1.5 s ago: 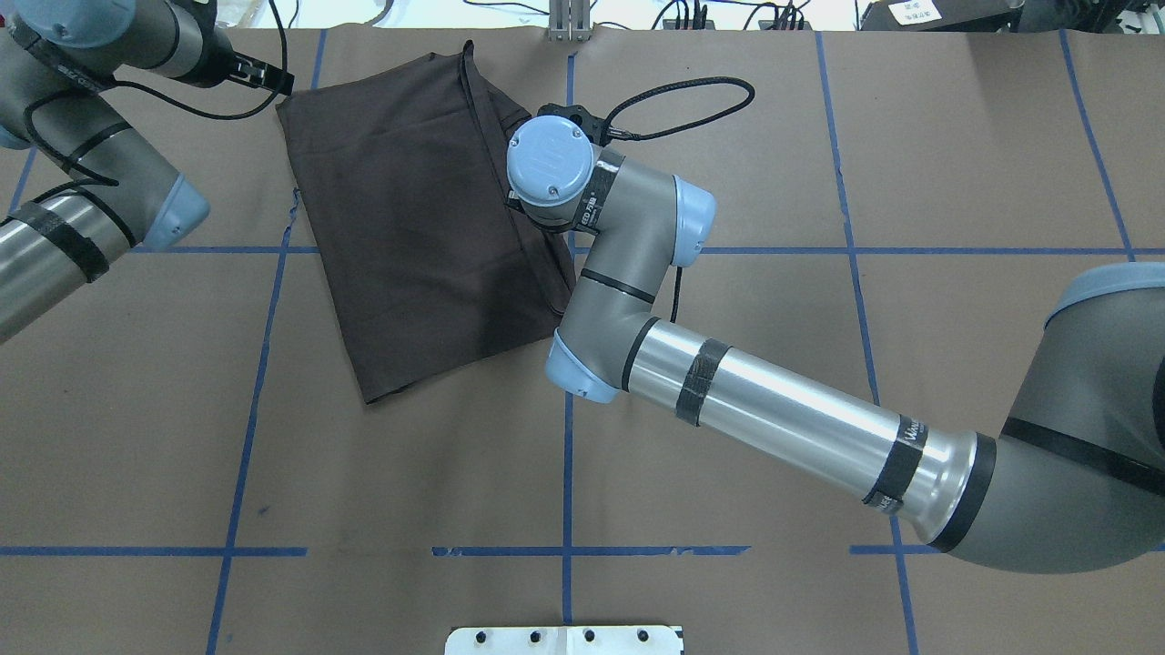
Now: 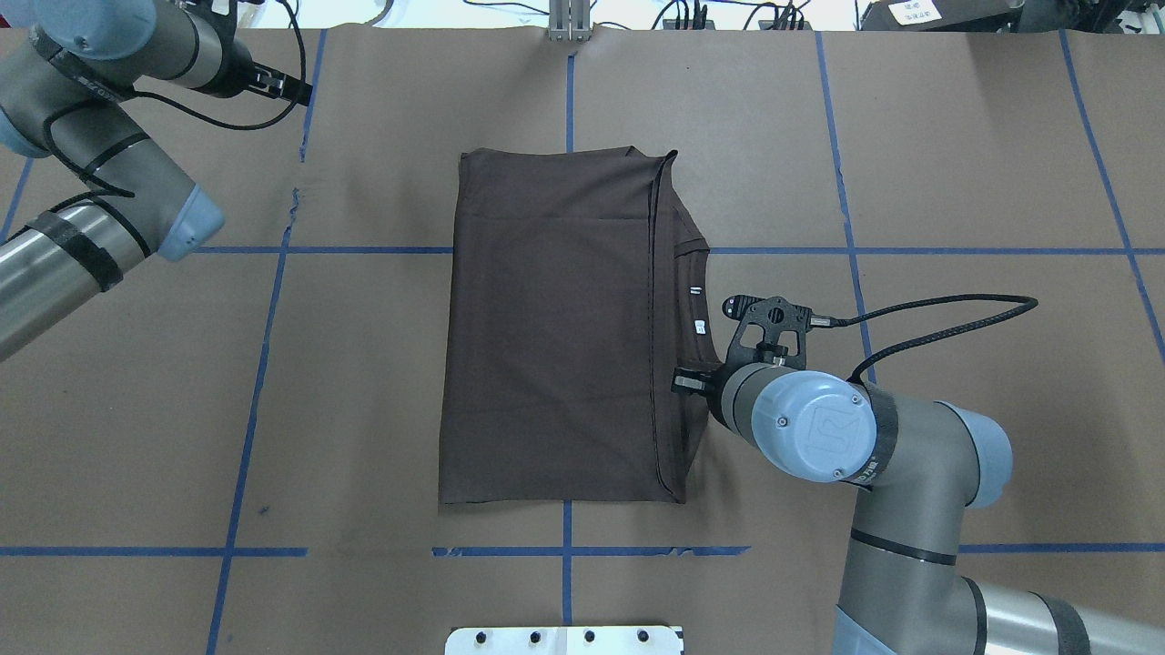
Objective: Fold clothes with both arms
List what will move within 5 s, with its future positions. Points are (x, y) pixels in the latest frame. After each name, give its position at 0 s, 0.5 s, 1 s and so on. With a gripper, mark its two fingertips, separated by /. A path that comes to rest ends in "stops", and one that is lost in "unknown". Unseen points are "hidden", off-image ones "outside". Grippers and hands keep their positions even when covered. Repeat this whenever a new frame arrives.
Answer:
robot's left gripper: (248, 78)/(308, 98) (248, 79)/(308, 99) (248, 80)/(307, 100) (246, 82)/(306, 102) (244, 85)/(303, 105) (245, 86)/(304, 106) (249, 91)/(308, 110) (254, 94)/(313, 113) (299, 138)/(357, 150) (358, 301)/(413, 293) (428, 434)/(470, 418)
robot's right gripper: (707, 380)/(715, 382) (655, 416)/(719, 417) (638, 470)/(694, 458) (654, 478)/(675, 471) (659, 484)/(679, 477) (669, 478)/(669, 478) (707, 480)/(707, 480) (710, 491)/(716, 490) (665, 456)/(721, 457) (666, 410)/(737, 420) (669, 401)/(739, 414)

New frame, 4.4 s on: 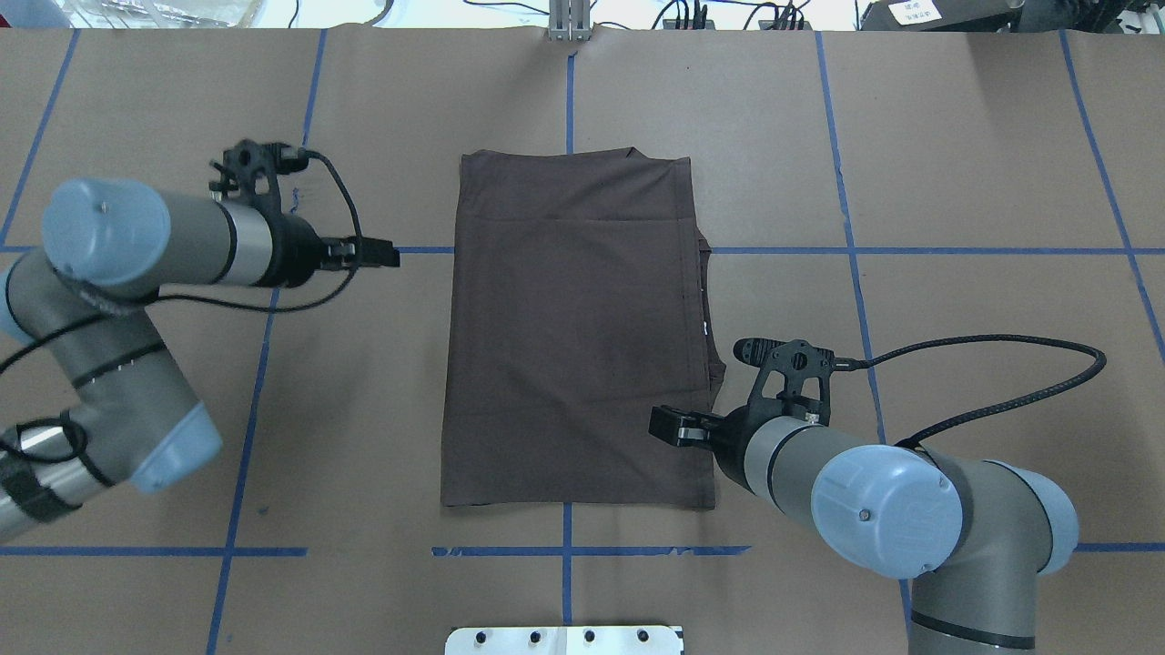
robot's left gripper: (341, 257)/(398, 255) (413, 406)/(458, 390) (442, 472)/(473, 458) (440, 478)/(472, 465) (445, 487)/(477, 474) (452, 489)/(476, 479) (458, 504)/(480, 495) (472, 502)/(474, 502) (474, 497)/(476, 496) stops
robot's right gripper: (664, 416)/(735, 425) (669, 401)/(739, 414) (670, 399)/(740, 414) (670, 399)/(740, 414) (673, 400)/(742, 414) (673, 400)/(743, 414) (674, 400)/(743, 414) (673, 400)/(743, 416) (662, 399)/(721, 426) (652, 433)/(707, 460) (652, 459)/(702, 483)

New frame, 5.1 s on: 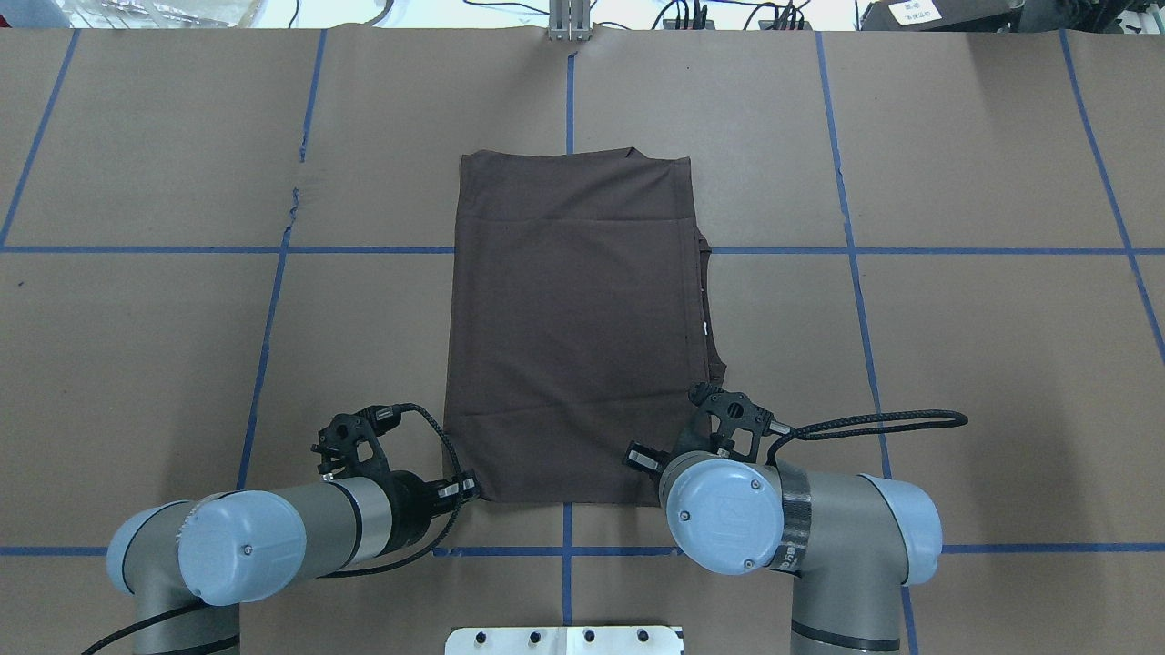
dark brown shirt: (579, 329) (579, 329) (579, 329) (579, 329) (579, 329) (576, 342) (572, 382) (569, 398) (569, 362) (570, 354) (570, 351)
robot's left gripper: (475, 489)/(477, 488) (475, 489)/(477, 488) (475, 489)/(477, 488) (475, 490)/(477, 489) (475, 491)/(477, 490) (475, 490)/(478, 489) (447, 514)/(449, 513) (452, 486)/(455, 485) (454, 344)/(457, 344) (461, 292)/(464, 291) (464, 283)/(466, 283)
robot's right gripper: (652, 460)/(703, 484) (646, 461)/(693, 483) (639, 460)/(680, 482) (640, 459)/(672, 479) (651, 459)/(661, 465) (647, 456)/(651, 458) (657, 497)/(662, 501) (670, 480)/(675, 483) (658, 369)/(663, 372) (639, 321)/(643, 324) (629, 306)/(633, 308)

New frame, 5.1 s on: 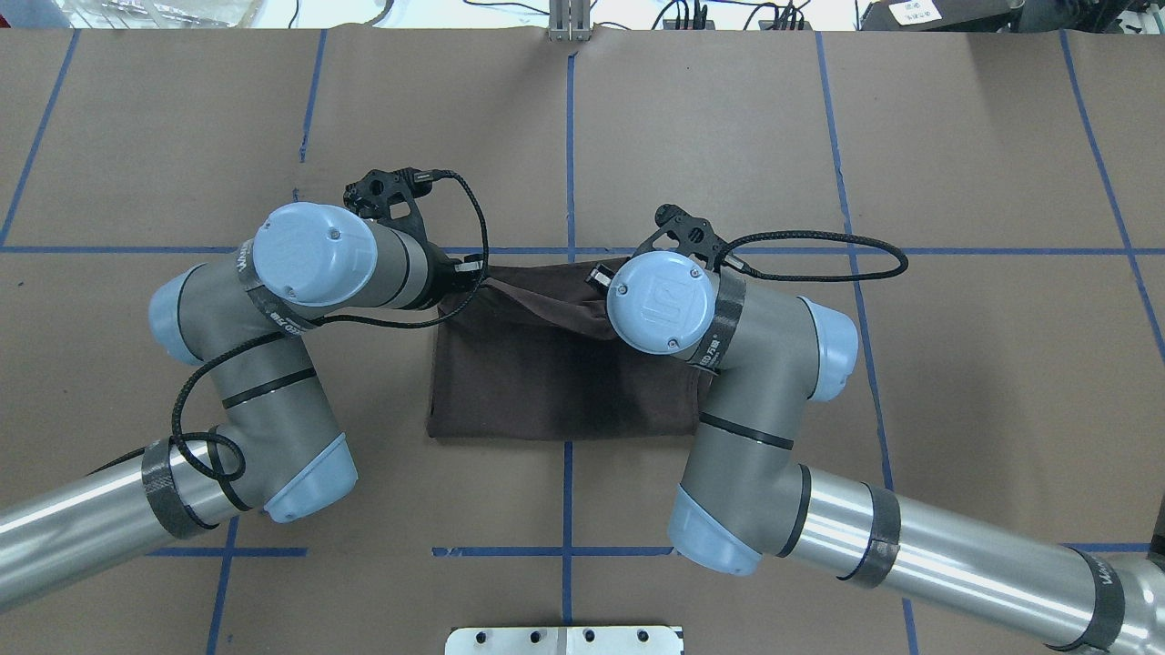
robot's left gripper: (463, 284)/(466, 283) (462, 285)/(464, 285) (462, 286)/(466, 285) (434, 282)/(482, 278) (421, 277)/(485, 274) (420, 277)/(484, 274) (421, 278)/(485, 274) (422, 285)/(485, 281) (427, 277)/(489, 274) (368, 235)/(430, 238) (319, 191)/(383, 200)
robot's right gripper: (629, 305)/(633, 307) (632, 301)/(636, 304) (636, 292)/(641, 295) (597, 278)/(638, 298) (571, 304)/(636, 324) (605, 290)/(668, 300) (653, 252)/(714, 258) (677, 195)/(740, 203) (676, 183)/(741, 192) stops

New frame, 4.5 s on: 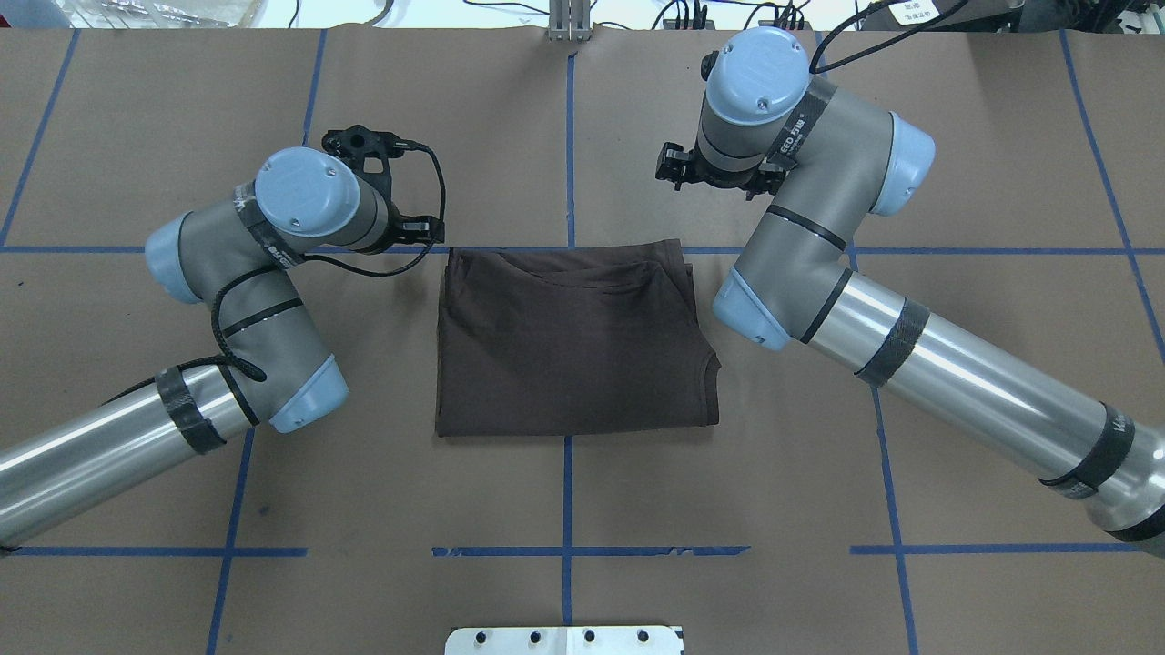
robot's left gripper: (366, 234)/(428, 237) (318, 190)/(383, 199) (213, 176)/(281, 195) outside outside outside outside outside stops
robot's right gripper: (681, 186)/(746, 194) (686, 182)/(751, 191) (841, 156)/(914, 154) (1091, 179)/outside outside outside outside outside outside outside outside

